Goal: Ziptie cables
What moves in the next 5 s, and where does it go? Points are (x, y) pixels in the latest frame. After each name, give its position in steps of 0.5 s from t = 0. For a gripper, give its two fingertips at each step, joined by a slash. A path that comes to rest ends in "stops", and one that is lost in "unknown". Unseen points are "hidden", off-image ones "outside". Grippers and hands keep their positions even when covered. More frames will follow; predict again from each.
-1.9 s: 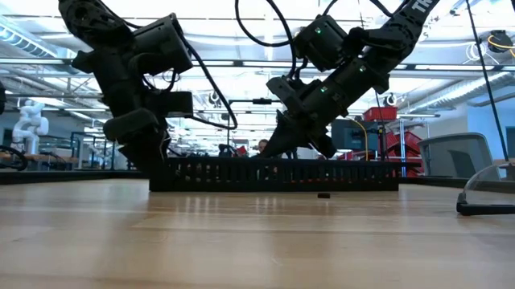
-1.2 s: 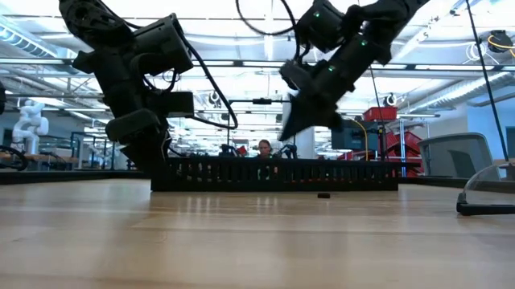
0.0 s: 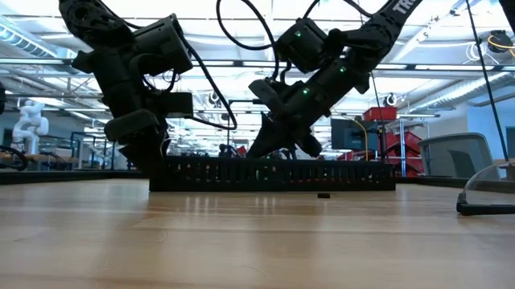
black slotted cable tray: (273, 174) (275, 175) (276, 175) (277, 174) (276, 175) (265, 174) (265, 174) (265, 174) (265, 174) (264, 174) (257, 174)
robot's left gripper: (171, 185)/(168, 188) (171, 185)/(169, 187) (171, 185)/(169, 187) (178, 182)/(176, 184) (177, 183)/(180, 180) (201, 111)/(199, 92) (153, 136)/(157, 115) (84, 162)/(100, 158) (106, 193)/(123, 196) (118, 193)/(128, 200) (131, 189)/(139, 197)
robot's right gripper: (255, 175)/(255, 175) (265, 180)/(265, 180) (270, 181)/(270, 181) (276, 167)/(276, 167) (276, 167)/(276, 167) (266, 144)/(266, 144) (367, 150)/(367, 150) (368, 161)/(368, 161) (374, 162)/(374, 162) (383, 190)/(383, 190) (363, 189)/(363, 189)

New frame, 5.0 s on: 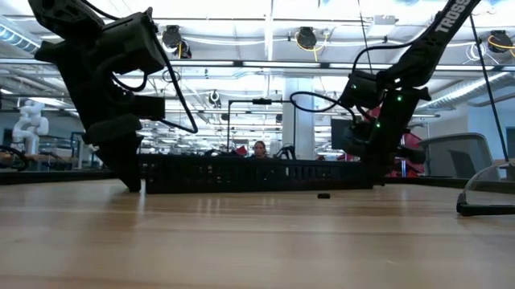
robot's left gripper: (131, 189)/(139, 197) (133, 186)/(136, 198) (140, 181)/(142, 195) (131, 180)/(121, 199) (132, 179)/(120, 200) (120, 184)/(118, 201) (136, 153)/(133, 164) (122, 140)/(119, 151) (122, 141)/(123, 153) (111, 173)/(103, 187) (128, 179)/(116, 193)
robot's right gripper: (363, 189)/(363, 189) (362, 191)/(362, 191) (362, 192)/(362, 192) (370, 193)/(371, 193) (390, 191)/(390, 191) (387, 188)/(387, 188) (386, 176)/(386, 176) (402, 170)/(402, 170) (416, 171)/(416, 171) (414, 170)/(414, 170) (412, 169)/(412, 169)

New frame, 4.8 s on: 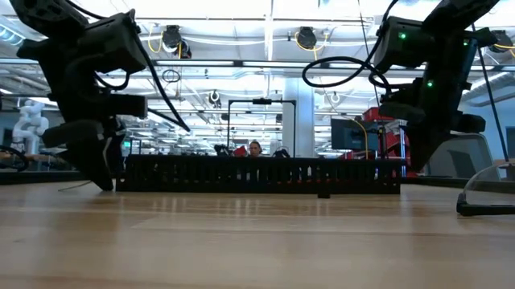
robot's left gripper: (120, 182)/(107, 195) (137, 177)/(125, 190) (136, 177)/(124, 190) (136, 177)/(124, 190) (108, 171)/(99, 179) (181, 23)/outside (159, 30)/outside (150, 67)/(138, 27) (148, 93)/(143, 64) (137, 124)/(141, 110) (133, 139)/(138, 134)
robot's right gripper: (414, 170)/(414, 170) (408, 169)/(408, 169) (403, 168)/(403, 168) (406, 169)/(406, 169) (456, 169)/(456, 169) (351, 95)/(351, 95) outside outside (415, 25)/(415, 25) (402, 81)/(402, 81) (403, 126)/(403, 126)

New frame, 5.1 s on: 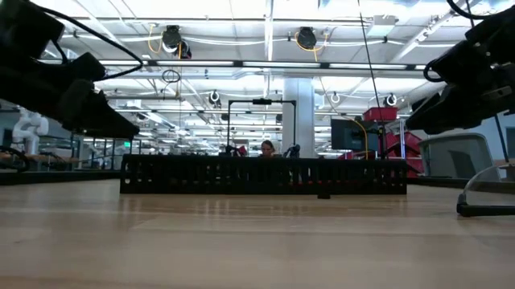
robot's left gripper: (133, 138)/(138, 135) (137, 153)/(125, 153) (139, 151)/(125, 155) (145, 124)/(135, 121) (143, 80)/(134, 65) (143, 78)/(130, 62) (139, 73)/(111, 54) (136, 71)/(104, 50) stops
robot's right gripper: (403, 126)/(403, 126) (405, 122)/(405, 122) (405, 123)/(405, 123) (411, 52)/(411, 52) (414, 42)/(414, 42) (422, 38)/(422, 38) stops

